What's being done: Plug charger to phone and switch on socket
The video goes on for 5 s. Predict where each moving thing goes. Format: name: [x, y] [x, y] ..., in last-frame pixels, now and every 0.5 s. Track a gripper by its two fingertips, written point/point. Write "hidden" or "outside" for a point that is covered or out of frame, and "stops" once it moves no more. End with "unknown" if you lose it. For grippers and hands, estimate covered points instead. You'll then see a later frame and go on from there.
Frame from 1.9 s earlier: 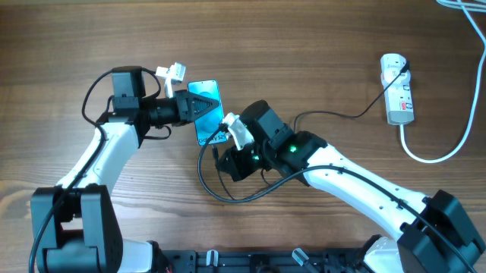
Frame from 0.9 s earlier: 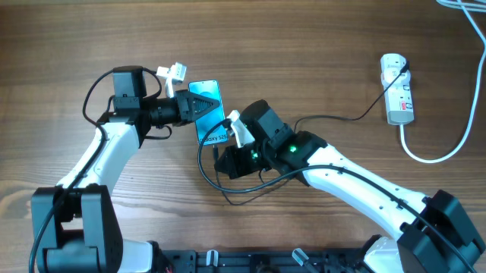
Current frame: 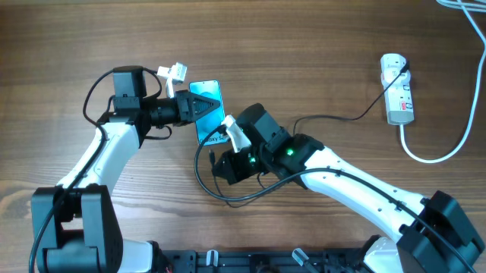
blue-screen Galaxy phone: [209, 112] [209, 112] [209, 112] [208, 112] [208, 111] [208, 112] [208, 112] [208, 112] [207, 111] [201, 110] [165, 111]
robot's left gripper: [216, 104]/[217, 103] [217, 104]/[217, 104] [217, 104]/[217, 104] [217, 104]/[217, 104] [216, 103]/[216, 103] [216, 103]/[216, 103] [216, 103]/[216, 103] [216, 103]/[216, 103] [215, 102]/[215, 102] [209, 100]/[209, 100] [172, 101]/[172, 101]
robot's right gripper: [214, 172]/[214, 172] [216, 166]/[216, 166] [215, 167]/[215, 167] [217, 166]/[217, 166] [215, 165]/[216, 165] [212, 164]/[212, 164] [214, 173]/[214, 173] [216, 165]/[216, 165] [216, 163]/[217, 163] [220, 152]/[220, 152] [212, 136]/[231, 130]

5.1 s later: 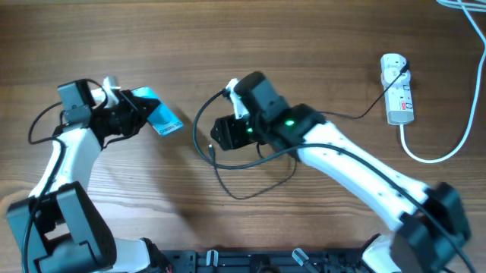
blue-screen Galaxy phone: [156, 111] [153, 112] [153, 112] [153, 112] [153, 112] [154, 112] [155, 107] [163, 98] [180, 96] [186, 97] [186, 98]
black charging cable: [296, 146] [296, 145] [300, 145] [312, 145] [311, 144] [311, 144] [307, 144] [299, 145] [293, 145] stops
robot's left gripper: [157, 103]/[157, 103] [154, 104]/[154, 104] [154, 104]/[154, 104] [154, 105]/[154, 104] [154, 105]/[154, 104] [154, 105]/[154, 104] [155, 104]/[156, 104] [166, 80]/[166, 80] [187, 84]/[187, 84] [192, 87]/[192, 87] [192, 87]/[192, 87]
robot's right gripper: [213, 134]/[233, 128] [210, 158]/[219, 154] [240, 152]/[242, 152] [248, 141]/[266, 139] [253, 145]/[262, 146] [259, 144]/[260, 144] [248, 145]/[248, 145] [219, 143]/[219, 142] [208, 152]/[208, 152] [210, 148]/[210, 148] [210, 148]/[211, 148]

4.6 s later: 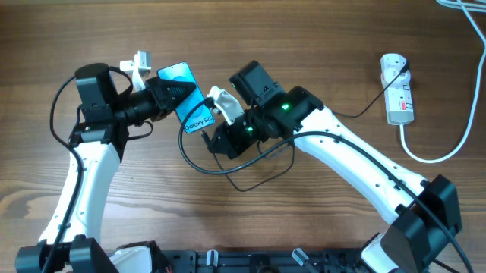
blue-screen Galaxy phone: [186, 97] [186, 98] [185, 98] [184, 97] [179, 93] [185, 98] [184, 97] [185, 94] [201, 94] [206, 94] [217, 92]
robot's left gripper: [192, 87]/[192, 86] [192, 87]/[192, 87] [192, 87]/[192, 87] [191, 87]/[191, 87] [187, 84]/[187, 84] [192, 89]/[192, 89] [190, 87]/[190, 87] [188, 86]/[188, 86] [202, 79]/[202, 79] [221, 84]/[221, 84] [207, 77]/[209, 78]
robot's right gripper: [210, 148]/[211, 148] [210, 147]/[210, 147] [209, 147]/[210, 147] [207, 145]/[207, 144] [200, 138]/[202, 137] [203, 153]/[216, 145] [204, 144]/[204, 144] [189, 137]/[201, 131] [216, 108]/[225, 100] [214, 117]/[215, 115] [219, 111]/[220, 110]

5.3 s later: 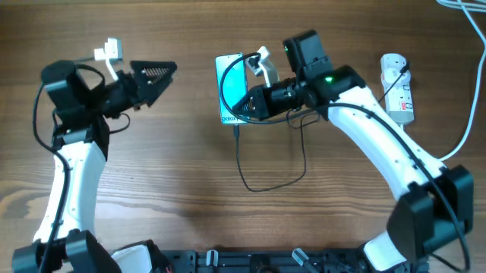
blue-screen Galaxy phone: [232, 89] [241, 107] stops
robot's left gripper: [171, 77]/[175, 68] [160, 108]/[182, 91] stops
robot's right gripper: [235, 110]/[235, 110] [242, 122]/[243, 123] [244, 122]/[248, 123] [246, 118]/[255, 120] [273, 113]/[301, 115] [296, 59]/[334, 69] [476, 66]/outside [408, 90]/[433, 114] [407, 89]/[434, 112] [409, 89]/[437, 110] [408, 85]/[436, 106]

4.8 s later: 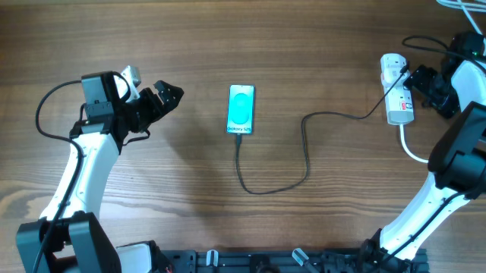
robot's left gripper: [158, 109]/[181, 92] [158, 109]/[181, 92] [158, 109]/[181, 92] [158, 109]/[181, 92] [158, 109]/[181, 92] [146, 93]/[173, 81] [144, 116]/[172, 104] [140, 119]/[173, 124] [127, 149]/[160, 142] stops
robot's right gripper: [410, 88]/[439, 110] [405, 90]/[433, 111] [395, 98]/[427, 113] [414, 61]/[448, 73] stops

